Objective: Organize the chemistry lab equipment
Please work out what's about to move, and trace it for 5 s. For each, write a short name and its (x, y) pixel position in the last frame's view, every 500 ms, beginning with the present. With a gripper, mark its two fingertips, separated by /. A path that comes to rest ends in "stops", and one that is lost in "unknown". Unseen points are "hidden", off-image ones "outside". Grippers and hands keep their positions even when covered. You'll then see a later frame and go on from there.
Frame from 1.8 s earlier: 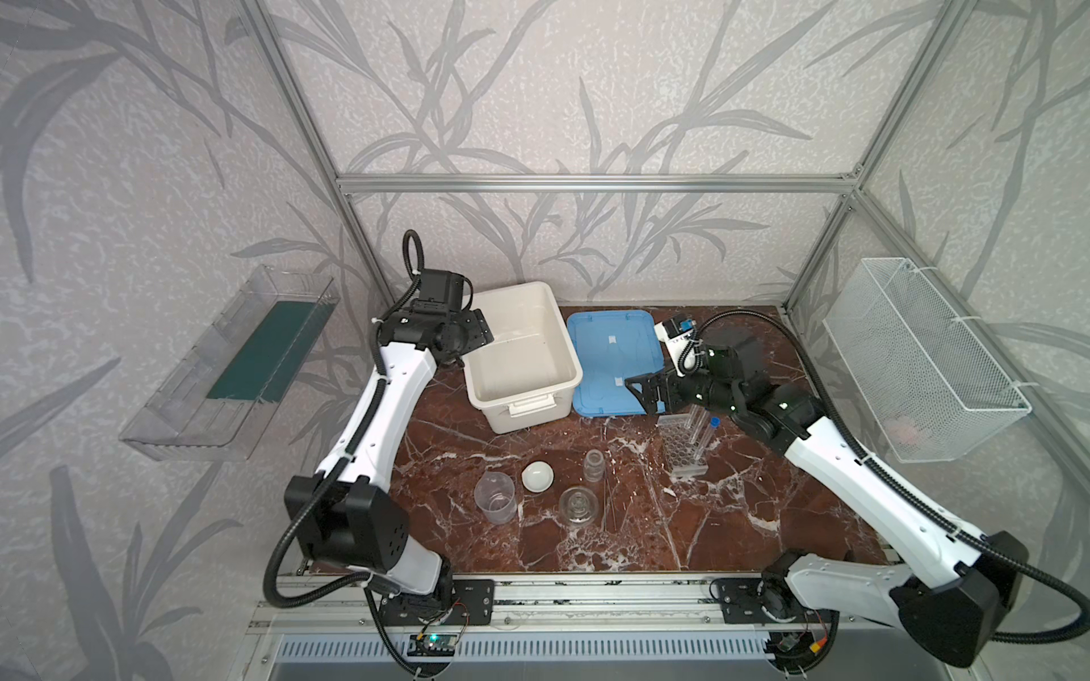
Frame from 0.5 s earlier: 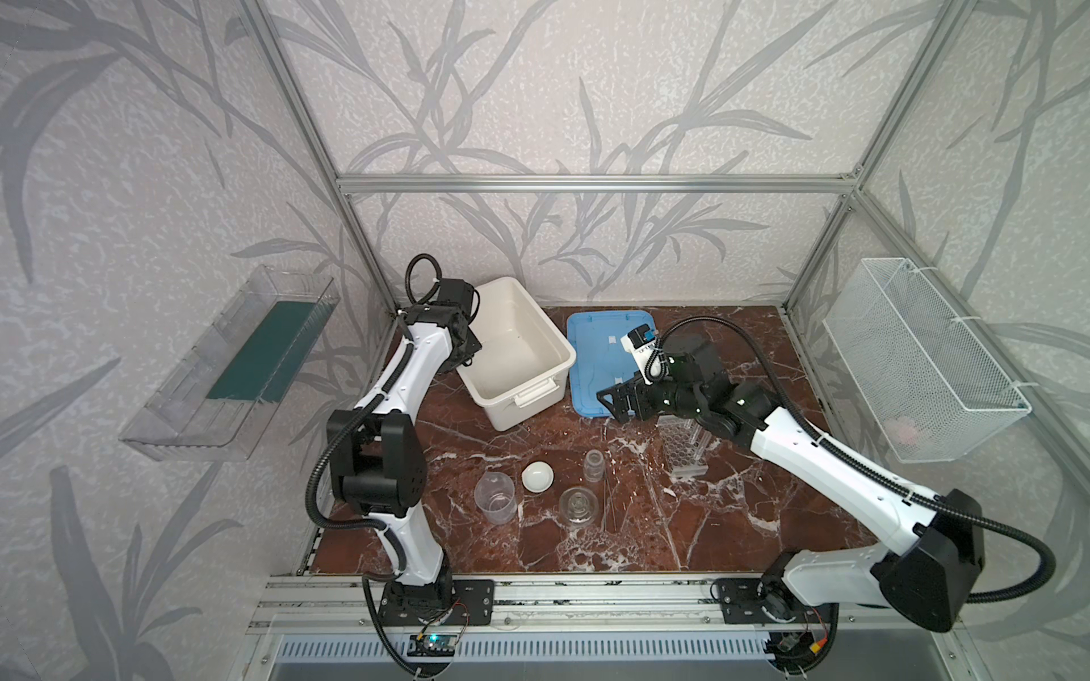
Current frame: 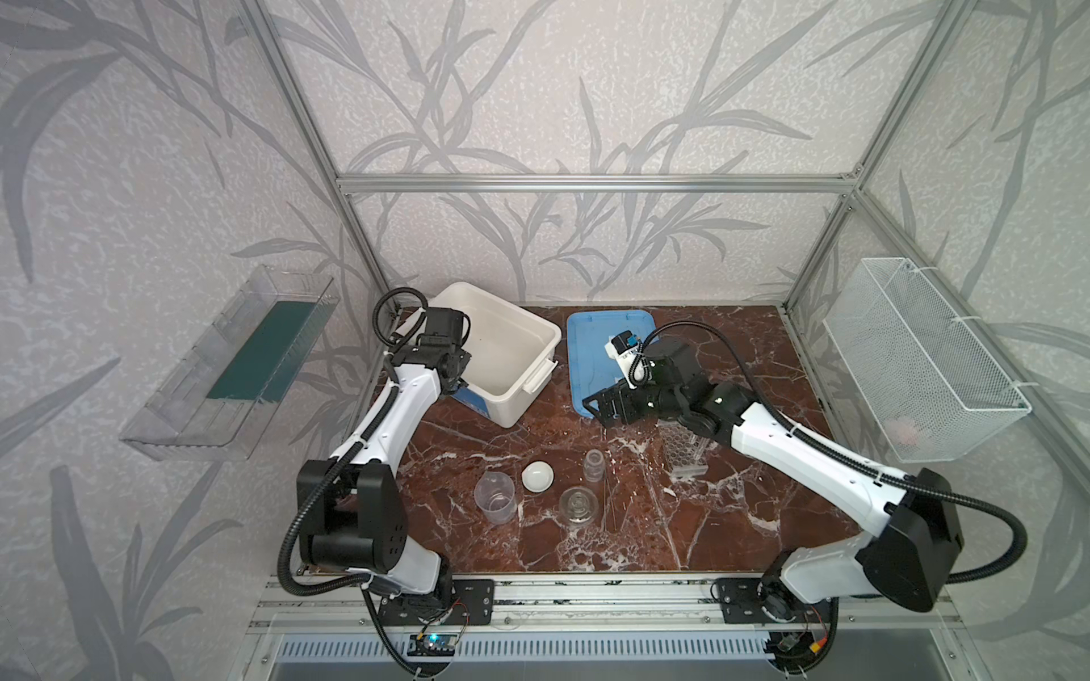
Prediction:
large clear beaker: (494, 497) (494, 497) (494, 497) (494, 497) (494, 497) (494, 497) (497, 499) (499, 499) (499, 499) (494, 497) (500, 416)
robot's left gripper: (444, 374)/(447, 369) (459, 373)/(461, 365) (471, 373)/(476, 356) (515, 375)/(525, 356) (533, 376)/(555, 346) (501, 424)/(543, 402) (469, 495)/(518, 478) (474, 504)/(521, 488) (475, 501)/(515, 489) (475, 499)/(508, 490) (477, 431)/(511, 424)
robot's right gripper: (584, 404)/(618, 385) (578, 410)/(612, 392) (580, 408)/(615, 389) (588, 407)/(623, 388) (598, 408)/(635, 388) (612, 439)/(646, 416) (587, 473)/(618, 444) (586, 467)/(617, 439) (585, 466)/(616, 438) (585, 467)/(616, 439) (575, 448)/(607, 420)

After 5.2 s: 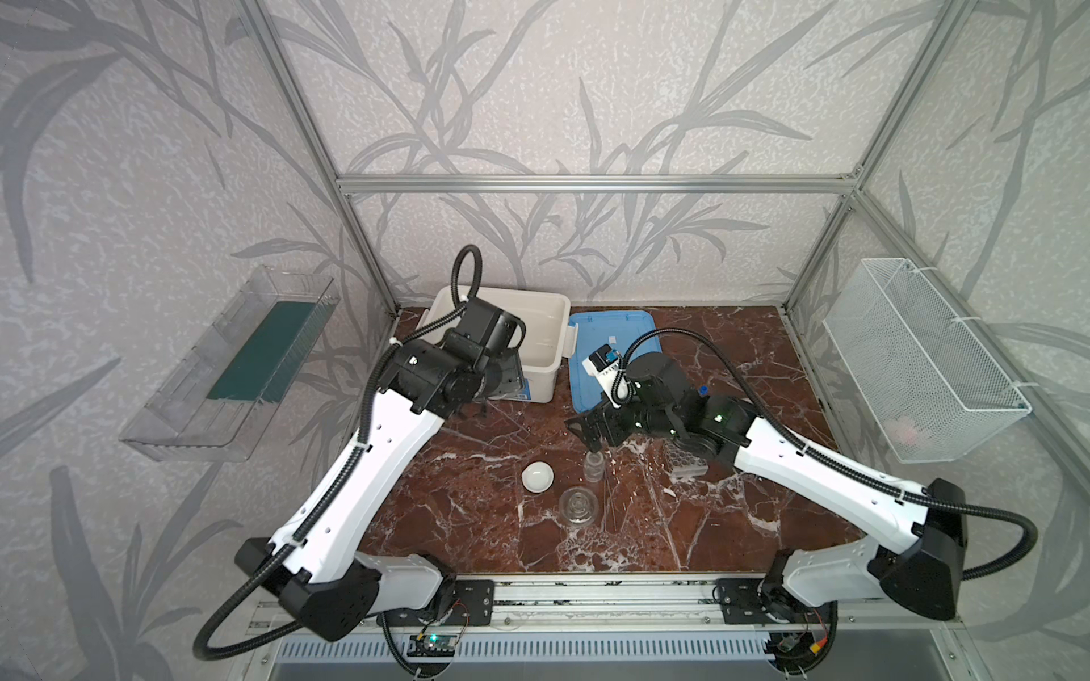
large clear beaker: (502, 378) (484, 324) (473, 336) (470, 351) (469, 345) (469, 344) (472, 349) (475, 352) (475, 352) hidden hidden
robot's left gripper: (480, 377)/(514, 370) (462, 319)/(490, 310) (457, 347)/(483, 338) (459, 359)/(486, 348) (454, 333)/(480, 321) (457, 346)/(483, 334) (460, 350)/(487, 338) (458, 353)/(491, 338) (452, 338)/(487, 322) (461, 300)/(505, 288) (514, 365)/(560, 368)
robot's right gripper: (566, 425)/(600, 398) (529, 370)/(568, 353) (522, 374)/(561, 359) (525, 382)/(564, 368) (517, 364)/(556, 350) (517, 360)/(556, 346) (519, 363)/(558, 350) (523, 367)/(561, 354) (523, 369)/(560, 355) (550, 373)/(589, 354) (607, 441)/(643, 419)

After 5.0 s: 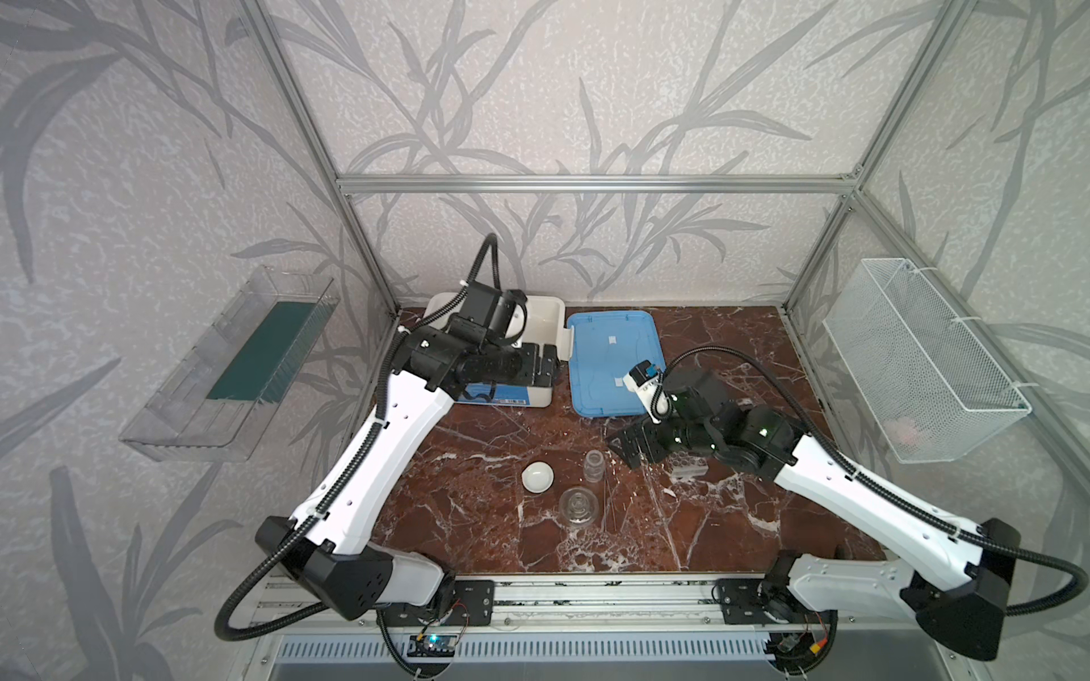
medium glass beaker: (577, 507) (577, 507) (577, 507) (577, 507) (577, 507) (577, 507) (576, 502) (569, 476) (552, 440) (518, 389) (495, 350)
robot's left gripper: (514, 365)/(560, 368) (550, 479)/(594, 496) (556, 490)/(597, 502) (561, 497)/(599, 508) (558, 501)/(596, 514) (557, 503)/(595, 516) (557, 503)/(592, 514) (559, 482)/(595, 493) (514, 393)/(553, 395) (477, 346)/(511, 343) (473, 357)/(506, 353)
robot's right gripper: (607, 441)/(643, 419) (627, 467)/(664, 447) (632, 469)/(670, 451) (632, 468)/(670, 451) (633, 468)/(671, 452) (631, 469)/(669, 452) (630, 469)/(668, 453) (631, 468)/(669, 451) (604, 435)/(641, 417) (549, 380)/(586, 368) (542, 380)/(579, 370)

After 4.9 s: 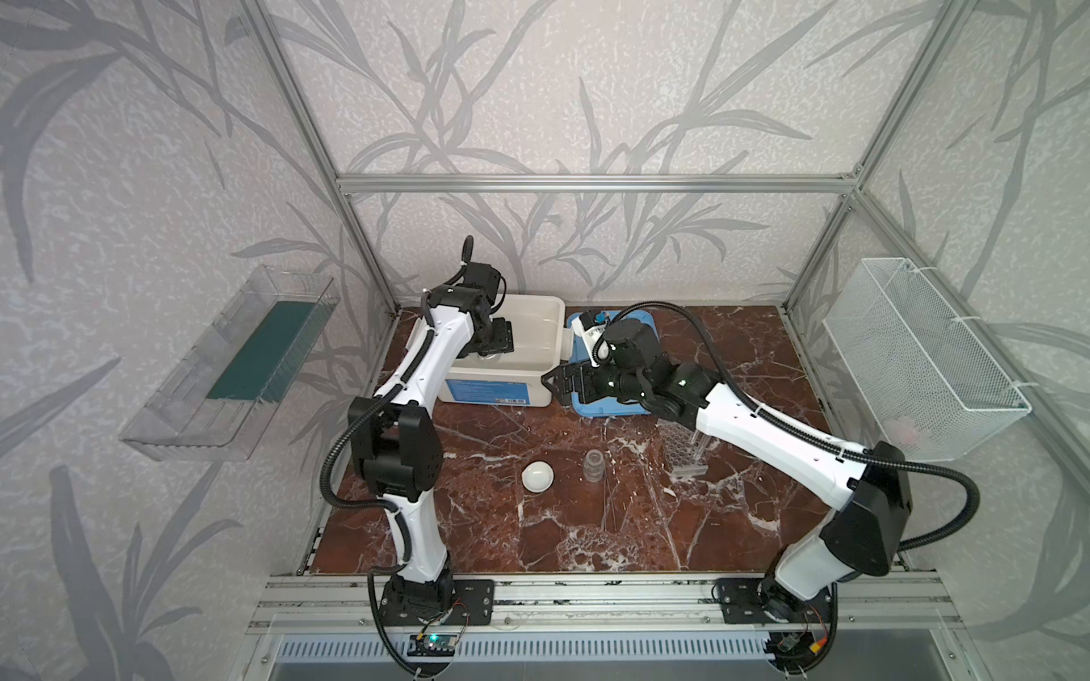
medium glass beaker: (491, 349) (511, 354) (531, 360) (537, 365) (489, 371) hidden hidden hidden hidden hidden hidden
robot's left gripper: (471, 351)/(504, 347) (482, 374)/(515, 368) (524, 376)/(557, 370) (539, 364)/(571, 358) (475, 372)/(508, 363) (477, 390)/(509, 383) (481, 395)/(512, 389) (470, 393)/(502, 386) (465, 397)/(496, 391) stops
robot's right gripper: (543, 379)/(579, 369) (542, 382)/(578, 372) (555, 385)/(592, 374) (578, 378)/(617, 368) (559, 384)/(597, 372) (521, 366)/(559, 354) (521, 374)/(558, 362) (523, 375)/(560, 362) (527, 377)/(564, 365) stops

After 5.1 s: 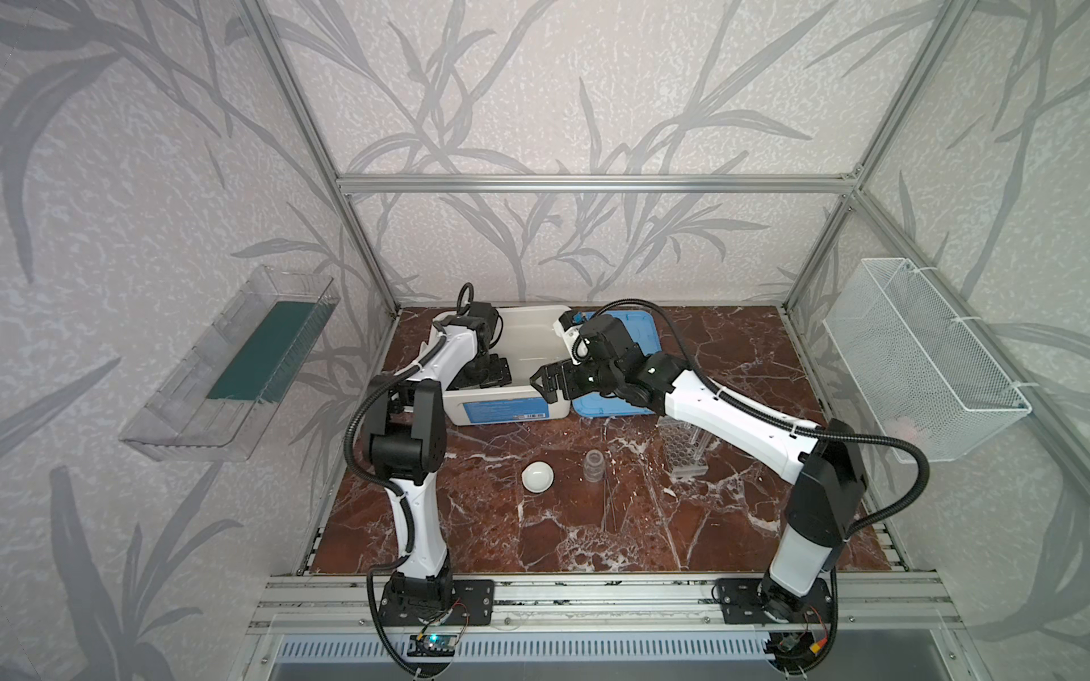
robot's left gripper: (460, 393)/(499, 385) (462, 355)/(506, 342) (487, 401)/(536, 401) (509, 485)/(555, 480) (521, 493)/(563, 479) (526, 492)/(566, 479) (530, 475)/(569, 467) (522, 473)/(562, 469) (522, 479)/(559, 480) (529, 475)/(562, 477) (531, 475)/(559, 476)
robot's right gripper: (532, 380)/(568, 368) (558, 387)/(595, 369) (599, 435)/(633, 412) (601, 463)/(636, 440) (605, 456)/(641, 435) (610, 461)/(647, 439) stops

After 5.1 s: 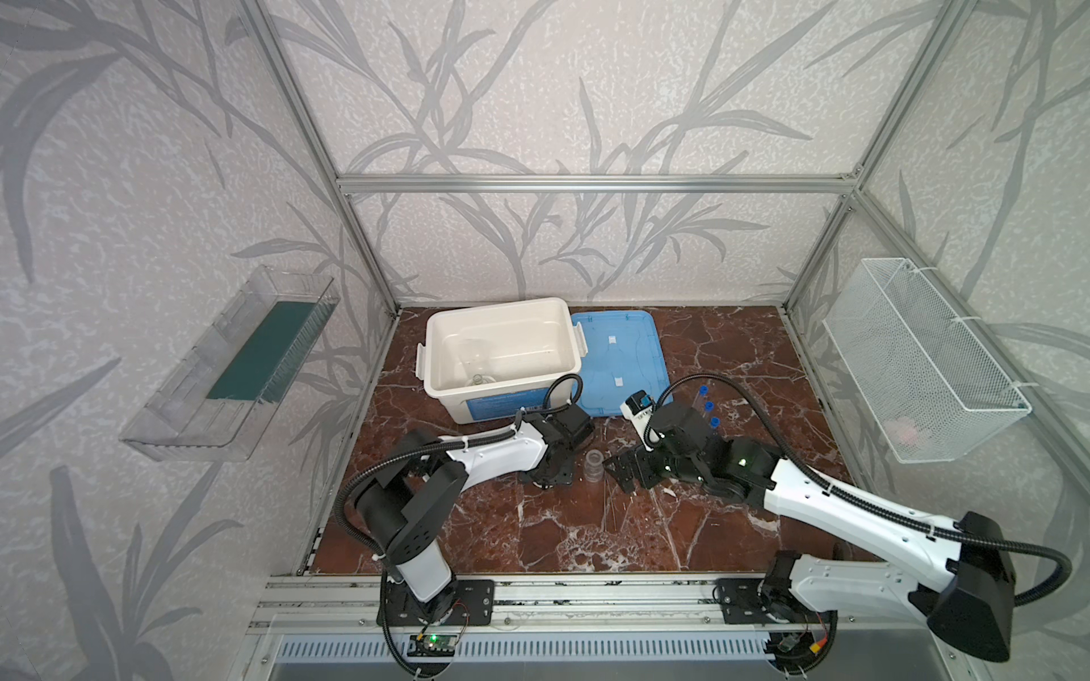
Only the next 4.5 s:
robot's left gripper: (531, 475)/(559, 476) (531, 473)/(560, 476) (537, 385)/(568, 386) (504, 329)/(532, 325) (496, 343)/(521, 339) (500, 345)/(524, 341) (503, 342)/(526, 338) (509, 350)/(533, 345) (509, 351)/(533, 347) (507, 371)/(531, 366)
robot's right gripper: (605, 465)/(641, 443) (605, 461)/(642, 440) (596, 415)/(634, 394) (550, 356)/(589, 344) (520, 355)/(556, 341) (520, 351)/(555, 336) (526, 356)/(561, 343) (529, 360)/(565, 348) stops

